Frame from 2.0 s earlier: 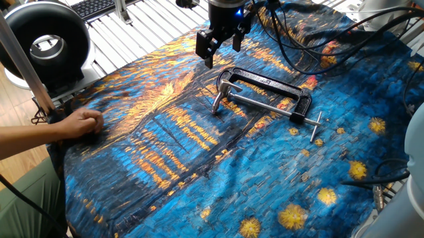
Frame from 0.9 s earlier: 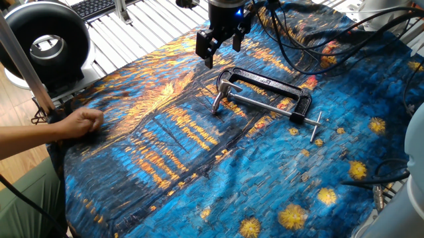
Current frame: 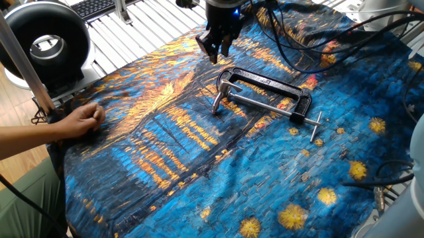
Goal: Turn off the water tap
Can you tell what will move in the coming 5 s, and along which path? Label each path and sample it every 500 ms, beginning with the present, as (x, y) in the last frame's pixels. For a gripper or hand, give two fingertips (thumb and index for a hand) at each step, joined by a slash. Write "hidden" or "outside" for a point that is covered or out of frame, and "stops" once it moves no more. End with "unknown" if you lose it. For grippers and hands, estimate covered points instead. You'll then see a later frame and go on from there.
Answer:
hand on the left: (97, 122)/(96, 128) (103, 116)/(102, 124) (104, 117)/(102, 124) (104, 117)/(101, 126) (104, 117)/(101, 125) (101, 125)/(103, 129) (93, 231)/(85, 237) outside outside outside (41, 163)/(42, 171)
gripper: (219, 60)/(219, 59) (217, 58)/(217, 58) (219, 60)/(219, 60) (226, 68)/(226, 68) (224, 75)/(225, 74) (222, 78)/(223, 78) (232, 77)/(232, 77) (239, 74)/(240, 73) (241, 75)/(241, 74) (239, 80)/(240, 80) (237, 86)/(237, 86)

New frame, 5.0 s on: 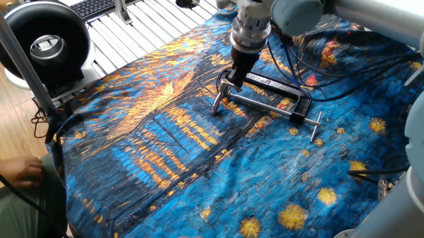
hand on the left: (41, 163)/(42, 171) (53, 180)/(56, 175) (57, 182)/(60, 176) stops
hand on the right: outside (198, 115)/(216, 116) (210, 111)/(218, 111) (210, 111)/(218, 111) (210, 111)/(218, 111) (210, 111)/(218, 111) (211, 112)/(219, 112) (211, 111)/(219, 111) (210, 111)/(218, 111) (210, 111)/(218, 111) (208, 114)/(217, 114)
gripper: (237, 87)/(237, 86) (237, 94)/(237, 94) (234, 100)/(235, 100) (231, 101)/(232, 100) (230, 100)/(230, 100) (228, 99)/(228, 99) (221, 97)/(222, 97) (219, 93)/(220, 93) (231, 92)/(232, 92) (255, 83)/(255, 83) (269, 76)/(269, 76)

